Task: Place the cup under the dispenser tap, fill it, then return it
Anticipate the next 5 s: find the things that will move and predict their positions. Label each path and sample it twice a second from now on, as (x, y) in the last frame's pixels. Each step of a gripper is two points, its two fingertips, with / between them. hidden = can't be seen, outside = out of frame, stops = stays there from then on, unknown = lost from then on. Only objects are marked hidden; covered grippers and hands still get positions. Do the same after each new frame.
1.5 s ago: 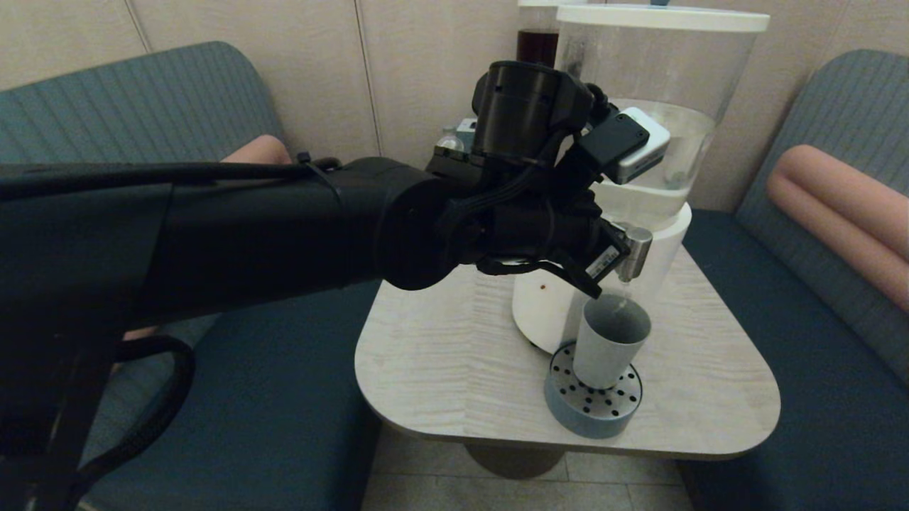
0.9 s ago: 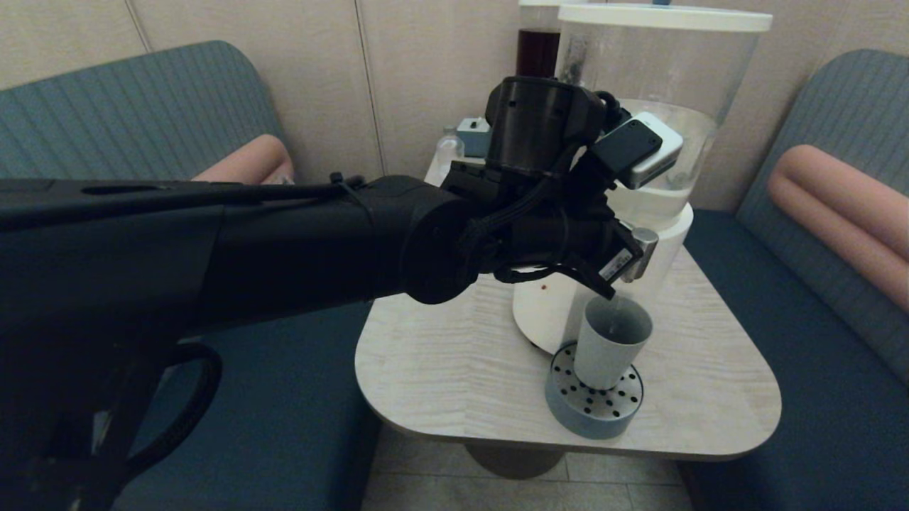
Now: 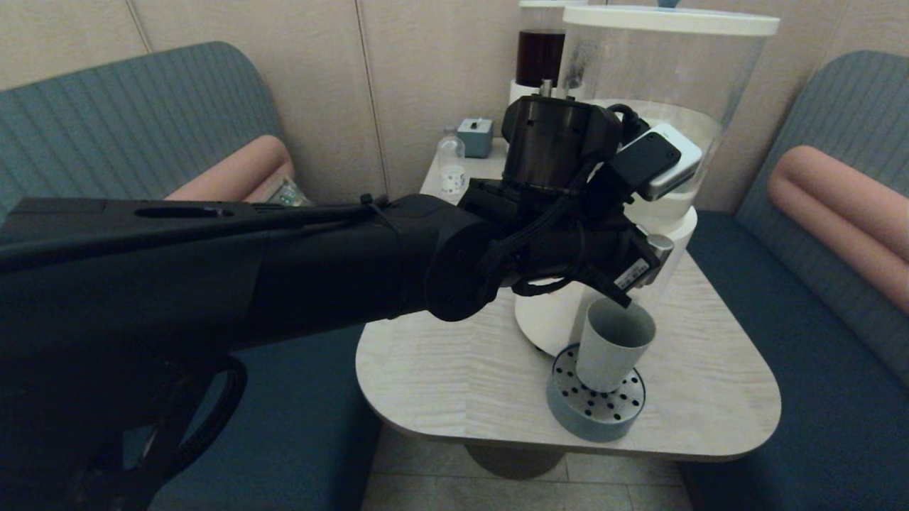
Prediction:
robot's left gripper: (647, 241)/(648, 243) (646, 245)/(647, 246) (636, 248)/(637, 249) (604, 245)/(605, 247) (533, 224)/(534, 225) (262, 412)/(263, 414) (150, 208)/(151, 209) (320, 256)/(340, 282) (385, 291)/(423, 373) (451, 275)/(491, 363) (495, 288)/(532, 364)

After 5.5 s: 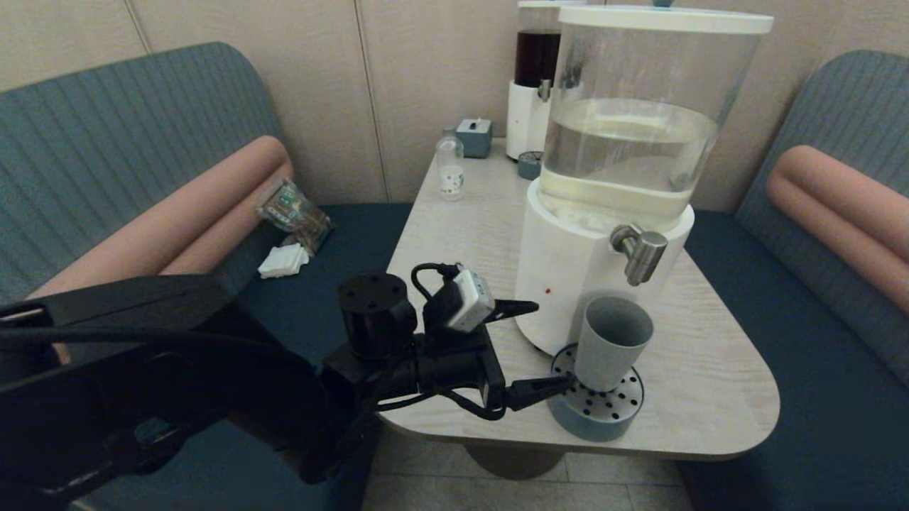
grey cup: (612, 342) (612, 342) (612, 342) (612, 342) (612, 342) (612, 342) (612, 340) (611, 337) (610, 339) (579, 326) (516, 292)
robot's left gripper: (537, 304)/(574, 375) (557, 314)/(595, 382) (565, 314)/(603, 380) (576, 316)/(614, 381) (589, 322)/(628, 388) (596, 320)/(638, 384) (596, 318)/(640, 379) (603, 327)/(630, 363) (605, 330)/(634, 367) (574, 321)/(607, 356) (460, 247)/(490, 267)

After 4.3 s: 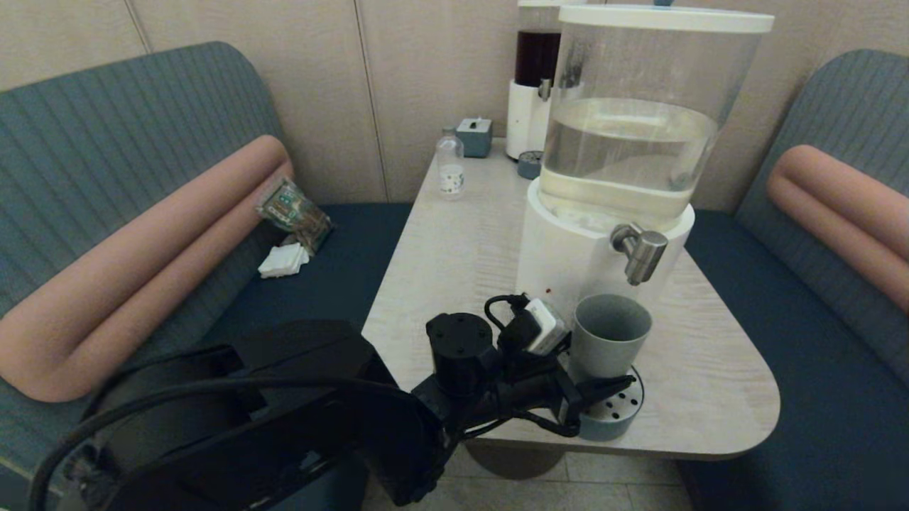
grey cup: (608, 342) (545, 308) (483, 273) (425, 243) (424, 265) (425, 272) stops
robot's left gripper: (597, 334)/(628, 372) (512, 274)/(544, 300) (433, 229)/(462, 245) (422, 243)/(447, 256) (422, 265)/(445, 277) (422, 272)/(447, 285) (417, 268)/(451, 285) (409, 276)/(448, 296) (397, 293)/(438, 315) (369, 294)/(406, 316) (294, 269)/(295, 269)

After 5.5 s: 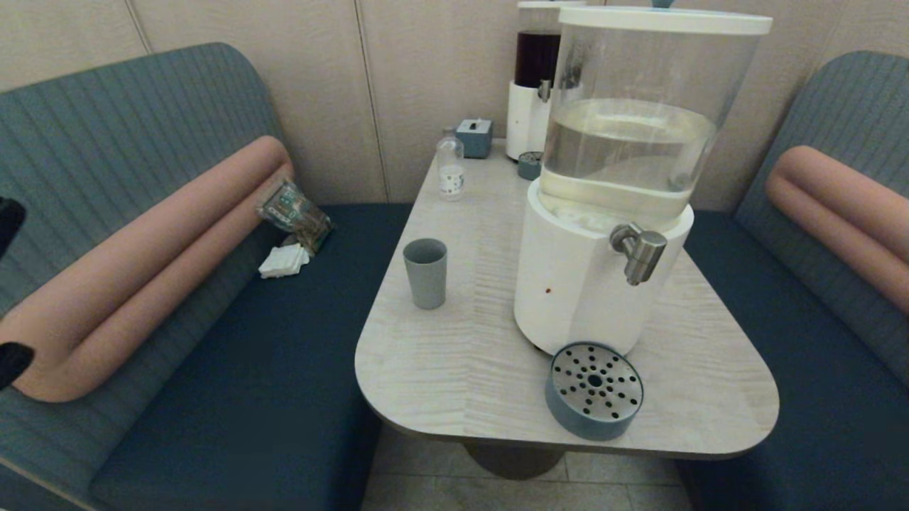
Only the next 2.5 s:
robot's left gripper: (12, 205)/(14, 205) outside outside outside outside outside

